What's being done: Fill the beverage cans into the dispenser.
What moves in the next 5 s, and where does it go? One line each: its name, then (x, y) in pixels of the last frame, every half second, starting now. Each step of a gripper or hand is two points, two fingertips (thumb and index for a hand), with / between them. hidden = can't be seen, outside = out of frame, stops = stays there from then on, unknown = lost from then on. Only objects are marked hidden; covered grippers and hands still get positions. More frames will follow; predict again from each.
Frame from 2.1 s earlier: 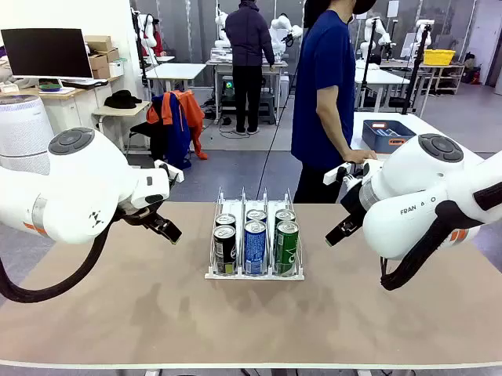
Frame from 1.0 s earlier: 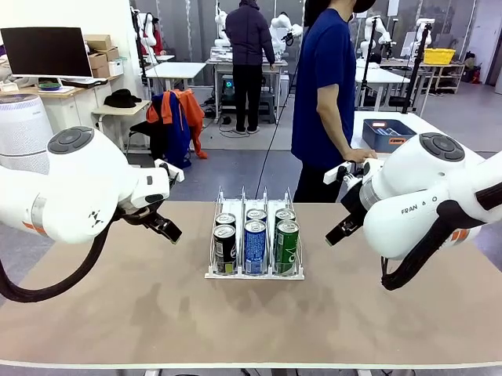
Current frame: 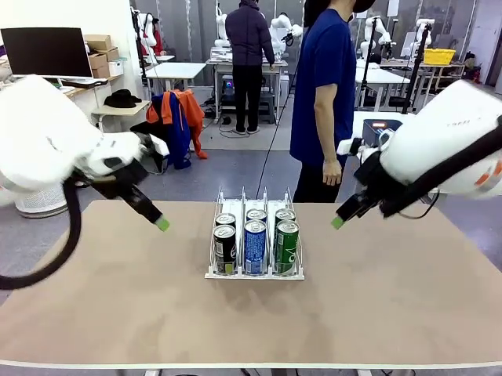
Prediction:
robot's left gripper: (170, 231)/(154, 216) (131, 195)/(124, 179) (132, 197)/(124, 181) (122, 151)/(116, 139) (106, 96)/(97, 84) (100, 80)/(90, 67) (101, 81)/(91, 68) (101, 81)/(91, 68) (101, 81)/(91, 68) (101, 81)/(91, 68) (99, 69)/(88, 56)
robot's right gripper: (354, 217)/(332, 227) (376, 175)/(358, 182) (378, 167)/(360, 174) (389, 125)/(376, 127) (399, 68)/(386, 69) (399, 52)/(383, 53) (399, 53)/(383, 54) (399, 53)/(383, 54) (399, 53)/(383, 54) (399, 53)/(385, 52) (410, 44)/(398, 40)

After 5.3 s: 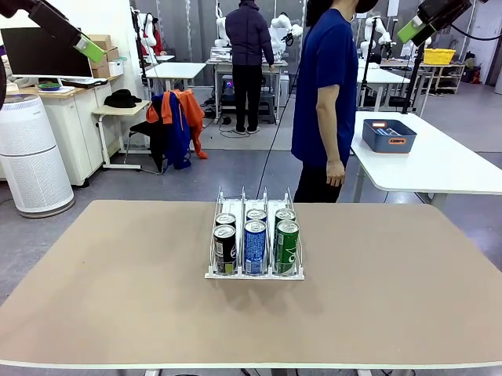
blue-gray plastic basket: (389, 136) (389, 136) (389, 136) (387, 134) (379, 125) (364, 122) (342, 130) (297, 137) (255, 143) (231, 147) (233, 147)
green and white Chilsung Cider can: hidden hidden hidden hidden hidden hidden (328, 130) (292, 134) (253, 139) (231, 143) (234, 142)
blue Pocari Sweat can: (387, 134) hidden hidden hidden hidden (376, 117) hidden hidden hidden hidden hidden
hand on the left: (344, 177)/(340, 186) (365, 162)/(361, 171) (385, 147)/(381, 156) (398, 133)/(394, 142) (381, 125)/(376, 134) (355, 121)/(351, 131) (317, 124)/(315, 137) (260, 127)/(259, 140) (212, 130)/(208, 143) (186, 136)/(180, 147) (189, 135)/(182, 146)
hand on the right: outside outside outside (377, 116)/(382, 117) (375, 108)/(382, 109) (371, 106)/(379, 108) (364, 115)/(372, 117) (331, 122)/(339, 125) (295, 127)/(304, 133) (275, 131)/(283, 139) (278, 130)/(286, 139)

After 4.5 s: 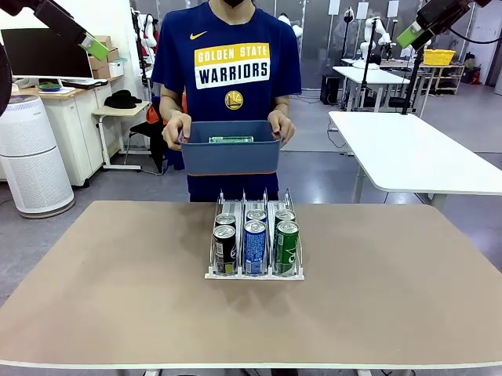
blue-gray plastic basket: (231, 147) (233, 147) (239, 145) (239, 147) (241, 144) (237, 141) (218, 141) (210, 143) (215, 145) (223, 146) (229, 144)
green and white Chilsung Cider can: (231, 143) (234, 142) (241, 141) (244, 142) (245, 113) (277, 58) (320, 74) (330, 77) (335, 81) (340, 86) (343, 87)
blue Pocari Sweat can: hidden hidden hidden hidden (245, 143) (239, 142) hidden (213, 145) (220, 146) (227, 147) (232, 143)
hand on the left: (186, 136)/(180, 147) (189, 135)/(182, 146) (195, 136)/(188, 146) (197, 134)/(189, 143) (199, 132)/(192, 142) (195, 131)/(188, 141) (177, 131)/(168, 140) (168, 132)/(160, 141) (175, 132)/(166, 141) (183, 131)/(174, 140) (187, 131)/(180, 140)
hand on the right: (275, 131)/(283, 139) (278, 130)/(286, 139) (256, 122)/(252, 126) (252, 136)/(246, 139) (253, 107)/(246, 118) (282, 61)/(275, 69) (310, 73)/(326, 88) (316, 75)/(339, 91) (321, 79)/(345, 94) (326, 84)/(350, 99) (329, 84)/(353, 100)
robot's right gripper: (411, 48)/(399, 45) (411, 48)/(399, 45) (411, 48)/(399, 45) (411, 48)/(399, 45) (411, 48)/(399, 45) (411, 48)/(399, 45) (411, 48)/(399, 45) (411, 48)/(399, 45) (411, 48)/(399, 45) (410, 50)/(397, 47) (392, 61)/(379, 60)

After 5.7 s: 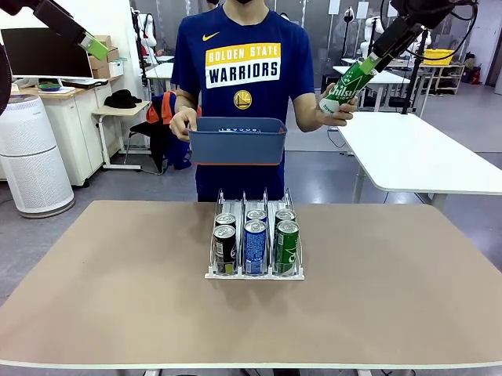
blue-gray plastic basket: (238, 140) (235, 139) (235, 140) (234, 140) (233, 140) (232, 141) (232, 141) (232, 141) (231, 141) stops
hand on the left: (194, 129)/(189, 139) (191, 127)/(184, 138) (191, 128)/(185, 139) (190, 128)/(184, 139) (189, 128)/(183, 139) (189, 128)/(182, 139) (189, 128)/(182, 139) (189, 128)/(182, 139) stops
robot's right gripper: (375, 70)/(362, 71) (368, 73)/(354, 75) (363, 75)/(350, 77) (362, 77)/(349, 78) (362, 76)/(348, 78) (360, 75)/(346, 77) (351, 80)/(349, 80) (356, 79)/(348, 80) stops

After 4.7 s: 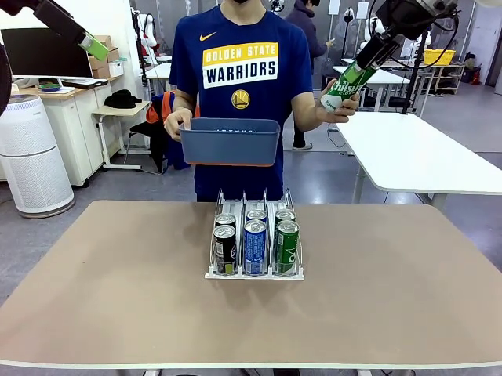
blue-gray plastic basket: (231, 142) (226, 142) (221, 142) (216, 143) (214, 141) (226, 139) (234, 139) (238, 139) stops
green and white Chilsung Cider can: (348, 85) (348, 86) (348, 86) (348, 86) (348, 86) (350, 88) (358, 102) (363, 137) (366, 147) (358, 164) (347, 202)
blue Pocari Sweat can: (235, 138) hidden hidden hidden hidden hidden (241, 136) stops
hand on the left: (187, 128)/(181, 139) (182, 128)/(176, 139) (177, 128)/(170, 139) (172, 128)/(165, 139) (171, 127)/(163, 138) (184, 125)/(175, 136) (192, 125)/(184, 136) (196, 126)/(189, 137) stops
hand on the right: (335, 80)/(358, 97) (335, 79)/(358, 98) (335, 77)/(357, 98) (335, 76)/(357, 99) (330, 96)/(374, 122) (298, 112)/(309, 141) (280, 120)/(284, 149) stops
robot's right gripper: (356, 79)/(348, 80) (356, 79)/(348, 80) (356, 80)/(348, 81) (356, 80)/(348, 81) (356, 80)/(348, 81) (356, 82)/(348, 83) (366, 89)/(355, 90) (377, 131)/(361, 131) (375, 141)/(359, 141) (370, 154)/(353, 153) (358, 197)/(336, 196)

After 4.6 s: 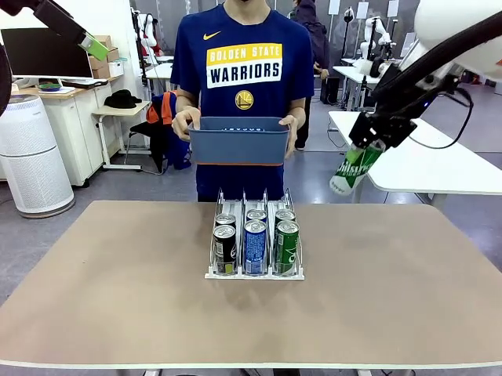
green and white Chilsung Cider can: (357, 167) (344, 211) (329, 237) (319, 237) (310, 236) (300, 236) (295, 234) (292, 237) (289, 235) (284, 237) (284, 246)
green soda can: (286, 248) (286, 248) (286, 248) (284, 247) (283, 245) (281, 244) (280, 238) (280, 236) stops
green soda can: (284, 235) (284, 235) (284, 235) (284, 234) (283, 232) (283, 231) (282, 227) hidden hidden (282, 219) (282, 221)
robot's right gripper: (367, 163)/(348, 162) (356, 204)/(334, 204) (338, 230)/(317, 232) (334, 231)/(314, 235) (324, 239)/(304, 242) (310, 229)/(291, 231) (304, 226)/(286, 228) (299, 228)/(281, 232) (296, 225)/(278, 229) (292, 225)/(274, 229) (291, 231)/(274, 237)

